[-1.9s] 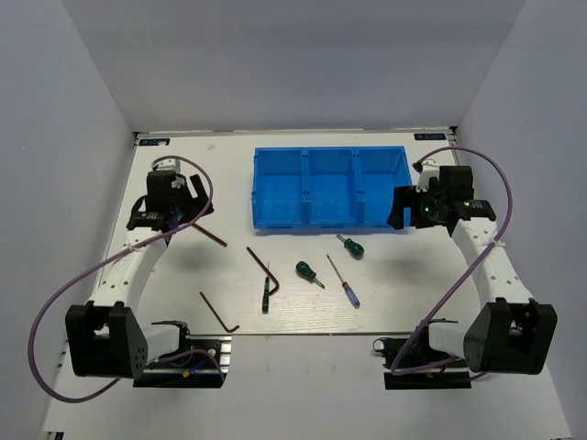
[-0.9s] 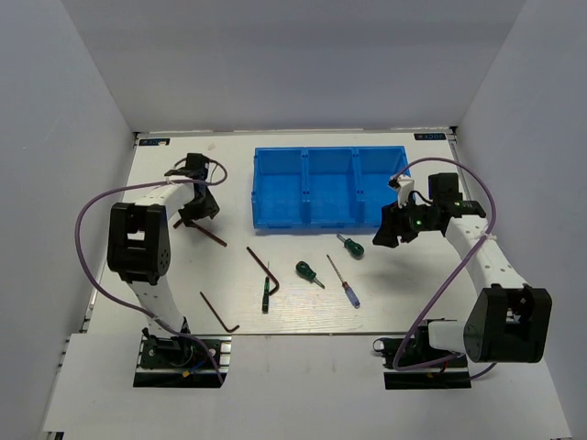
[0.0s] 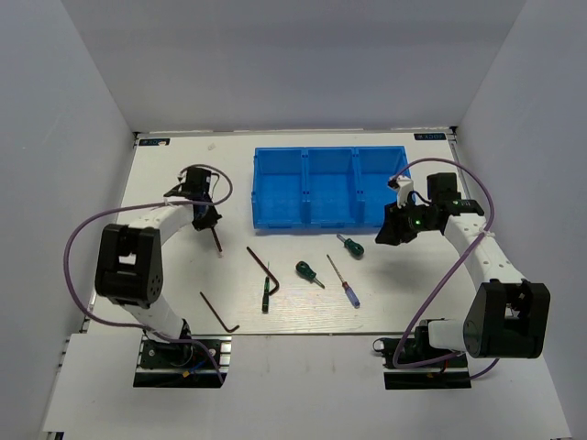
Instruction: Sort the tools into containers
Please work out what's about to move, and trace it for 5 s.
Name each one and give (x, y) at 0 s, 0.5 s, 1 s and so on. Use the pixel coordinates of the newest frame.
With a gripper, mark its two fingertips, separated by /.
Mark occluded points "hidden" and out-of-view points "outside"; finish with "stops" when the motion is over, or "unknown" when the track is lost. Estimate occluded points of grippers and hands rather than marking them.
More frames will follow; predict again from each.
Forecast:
large brown hex key: (213, 234) (276, 166) (278, 183) (278, 195) (278, 195) (278, 195) (278, 195) (278, 195) (274, 196) stops
medium brown hex key: (265, 269) (265, 269) (265, 269) (265, 269) (265, 269) (266, 266) (270, 231) (282, 198) (290, 198) stops
thin brown hex key: (218, 314) (218, 314) (218, 314) (218, 314) (218, 314) (218, 314) (218, 314) (218, 314) (224, 314) (245, 273) (267, 229)
robot's left gripper: (212, 224)/(212, 224) (276, 162)/(276, 162) (278, 174)/(294, 175) (195, 209)/(213, 200) (184, 273)/(202, 260) (192, 292)/(210, 280) (203, 305)/(219, 294) (206, 309)/(222, 299) (216, 306)/(222, 303) (232, 289)/(232, 289) (277, 181)/(277, 181)
robot's right gripper: (377, 239)/(381, 237) (368, 250)/(375, 243) (332, 245)/(339, 232) (278, 268)/(286, 254) (261, 272)/(271, 259) (260, 260)/(260, 259) (263, 240)/(263, 240) (283, 162)/(287, 160) (286, 169)/(305, 160) (321, 193)/(339, 187) (346, 241)/(356, 234)

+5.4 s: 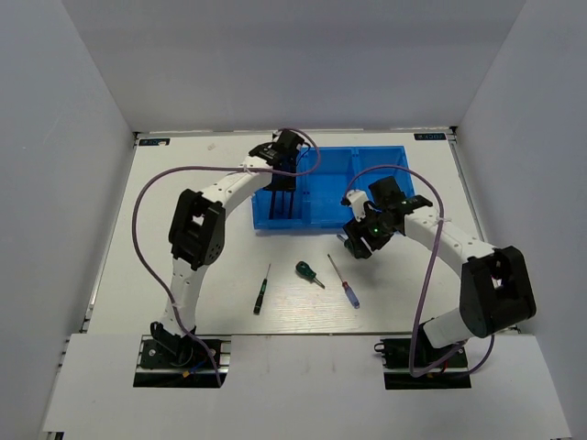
stubby green screwdriver: (351, 246) (350, 245) (344, 215) (338, 178) hidden (343, 193) hidden (331, 194) stops
stubby green screwdriver: (309, 274) (309, 274) (309, 274) (309, 274) (309, 274) (323, 248) (331, 203) (310, 196) stops
blue-handled screwdriver: (345, 283) (345, 283) (345, 283) (345, 283) (345, 283) (345, 283) (345, 283) (345, 283) (345, 282) (355, 253) (373, 208)
robot's left gripper: (273, 189)/(286, 189) (264, 194)/(286, 195) (285, 251)/(307, 254) (288, 267)/(311, 263) (294, 277)/(314, 274) (306, 264)/(318, 264) (330, 184)/(342, 183) (319, 188)/(341, 188) (270, 211)/(287, 213) (254, 270)/(276, 274) (252, 285)/(274, 290)
robot's right gripper: (356, 255)/(369, 244) (351, 256)/(363, 245) (344, 229)/(351, 222) (328, 194)/(346, 183) (347, 201)/(367, 192) (372, 220)/(376, 219) (372, 275)/(383, 266) (353, 288)/(363, 274) (344, 292)/(351, 282) (354, 279)/(357, 276) (390, 201)/(394, 199)

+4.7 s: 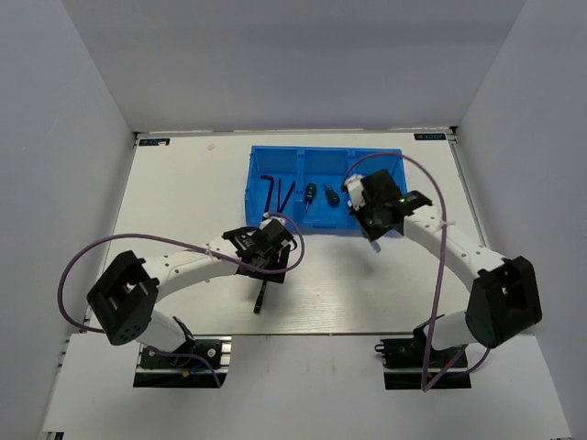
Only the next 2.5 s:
blue-handled screwdriver: (363, 227) (382, 189) (389, 198) stops
thin green-black screwdriver: (262, 291) (262, 291) (264, 290) (345, 226) (379, 194) (381, 192)
robot's left gripper: (255, 273)/(278, 278) (252, 285)/(275, 291) (264, 291)/(266, 291) (348, 226)/(350, 227) (383, 187)/(387, 188) (352, 169)/(377, 175)
robot's right gripper: (366, 235)/(370, 232) (378, 192)/(398, 184) (375, 184)/(397, 178) (410, 207)/(410, 207) (425, 218)/(426, 218) (404, 213)/(422, 214)

